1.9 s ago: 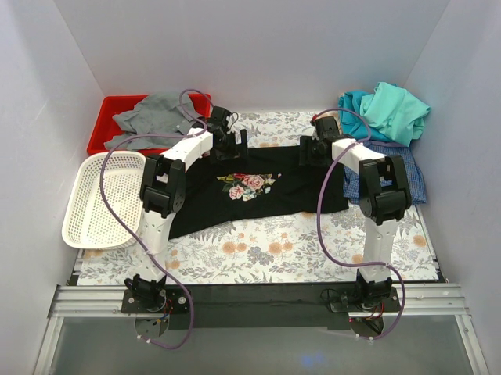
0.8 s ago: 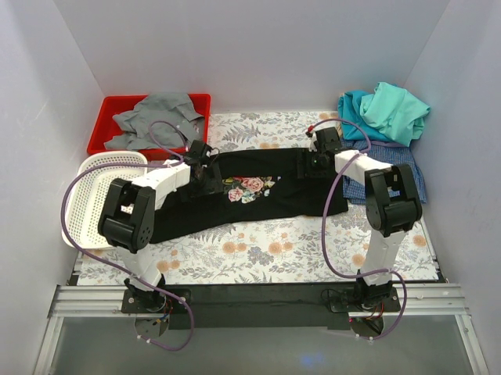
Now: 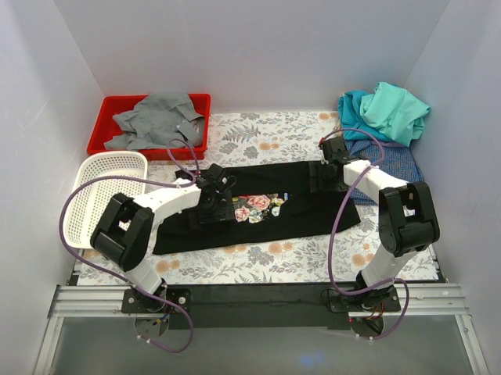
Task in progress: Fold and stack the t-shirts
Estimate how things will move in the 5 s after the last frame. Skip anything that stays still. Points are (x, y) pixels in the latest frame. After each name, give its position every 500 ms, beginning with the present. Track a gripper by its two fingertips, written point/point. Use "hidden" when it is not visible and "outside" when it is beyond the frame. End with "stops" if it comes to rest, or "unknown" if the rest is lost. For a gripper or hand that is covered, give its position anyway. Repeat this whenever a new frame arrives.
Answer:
robot's left gripper: (205, 229)/(230, 224) (191, 202)/(217, 197) (183, 241)/(208, 233) (186, 249)/(209, 240) (198, 249)/(198, 249) (186, 249)/(206, 240) (195, 250)/(199, 248) (196, 249)/(196, 249) (197, 243)/(197, 243) (200, 230)/(200, 230) (180, 213)/(187, 212)
robot's right gripper: (313, 191)/(334, 191) (303, 173)/(323, 171) (298, 178)/(316, 176) (297, 180)/(316, 177) (295, 185)/(313, 182) (295, 188)/(312, 186) (294, 191)/(311, 189) (298, 214)/(315, 213) (301, 215)/(318, 213) stops

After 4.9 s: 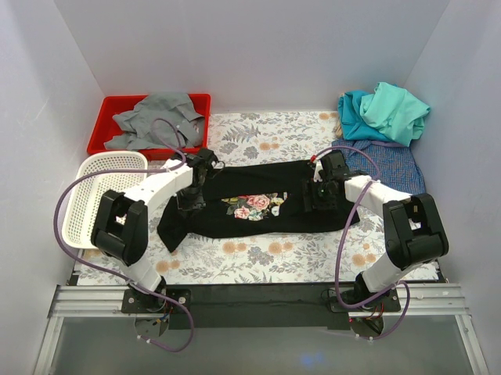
robot's left gripper: (187, 217)/(190, 217) (182, 213)/(190, 212) (176, 234)/(189, 228) (173, 248)/(193, 238) (182, 249)/(182, 249) (182, 226)/(182, 226) (170, 226)/(170, 226) (169, 215)/(169, 215) (157, 203)/(157, 203) (215, 185)/(215, 185) (221, 190)/(221, 190)
robot's right gripper: (301, 211)/(319, 210) (301, 210)/(318, 208) (301, 209)/(318, 207) (301, 209)/(318, 207) (300, 209)/(318, 207) (300, 209)/(317, 207) (300, 208)/(317, 206) (300, 206)/(317, 205) (300, 206)/(317, 204) (303, 196)/(322, 194) (294, 180)/(312, 179)

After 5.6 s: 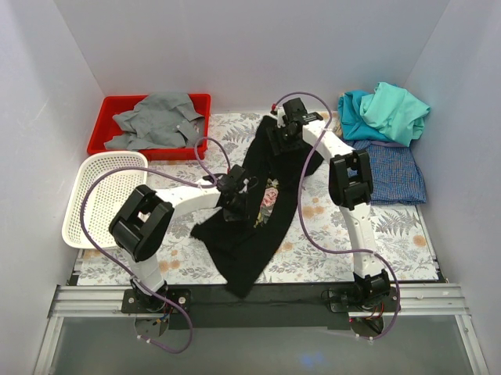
black t-shirt with rose print: (259, 203) (261, 211) (261, 215) (261, 215) (263, 209) (267, 196) (271, 183) stops
robot's left gripper: (245, 229)/(245, 229) (243, 252)/(243, 252) (226, 198)/(226, 198) (246, 174)/(246, 174) (249, 163)/(249, 163) (249, 144)/(249, 144) (240, 139)/(247, 138) (210, 185)/(228, 181) (217, 227)/(235, 223) (231, 241)/(243, 238) (242, 244)/(242, 244)
robot's right gripper: (271, 157)/(287, 152) (259, 155)/(273, 149) (273, 142)/(290, 134) (279, 190)/(295, 184) (272, 185)/(288, 181) (272, 152)/(288, 148) (277, 149)/(294, 144) (280, 196)/(297, 191) (272, 214)/(289, 207) (274, 217)/(290, 211) (268, 210)/(284, 204)

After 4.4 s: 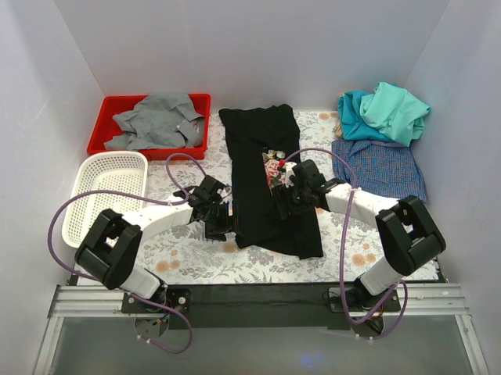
robot's left gripper: (228, 239)/(244, 236) (240, 243)/(241, 243) (243, 245)/(243, 245) (228, 234)/(235, 232) (219, 260)/(228, 257) (230, 258)/(237, 256) (234, 261)/(235, 261) (234, 249)/(240, 247) (243, 249)/(248, 248) (250, 255)/(251, 255) (248, 258)/(252, 257)
robot's right gripper: (274, 216)/(290, 210) (270, 212)/(287, 206) (265, 206)/(282, 200) stops

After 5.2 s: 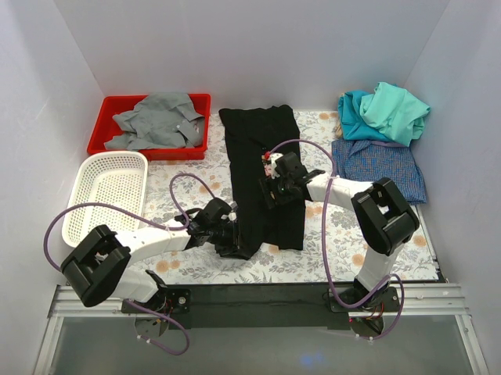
black t-shirt with rose print: (265, 179) (267, 180) (268, 180) (268, 180) (267, 179) (265, 183) (260, 201) (257, 213) stops
robot's left gripper: (244, 257)/(250, 256) (249, 251)/(254, 250) (246, 250)/(250, 249) (245, 250)/(249, 249) (248, 253)/(248, 253) (241, 234)/(241, 234) (211, 282)/(211, 282) (223, 250)/(225, 250) (228, 261)/(232, 260) (235, 257)/(240, 256) (241, 258)/(241, 258)
robot's right gripper: (265, 205)/(281, 198) (288, 206)/(309, 201) (298, 243)/(315, 245) (294, 245)/(302, 247) (297, 245)/(297, 245) (307, 236)/(307, 236) (313, 259)/(320, 260) (305, 247)/(316, 249) (297, 247)/(307, 248) stops

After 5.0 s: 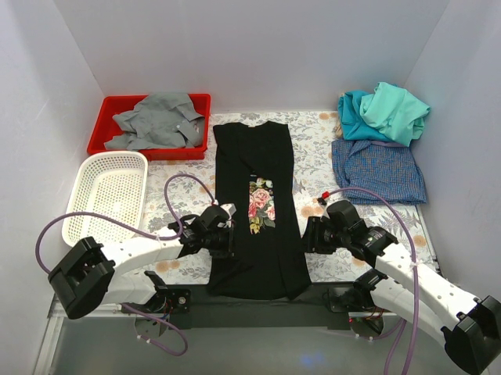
robot's left gripper: (240, 258)/(240, 258) (240, 265)/(245, 266) (227, 256)/(240, 256) (232, 258)/(242, 258) (233, 257)/(245, 258) (238, 261)/(241, 261) (246, 263)/(246, 263) (231, 295)/(247, 296) (219, 272)/(239, 268) (204, 290)/(227, 284) (210, 292)/(233, 286)
robot's right gripper: (296, 248)/(306, 249) (296, 252)/(306, 253) (296, 253)/(306, 254) (296, 255)/(306, 256) (295, 255)/(305, 256) (296, 257)/(306, 258) (295, 257)/(305, 258) (296, 260)/(306, 260) (302, 262)/(312, 263) (307, 273)/(319, 276) (303, 279)/(313, 282)

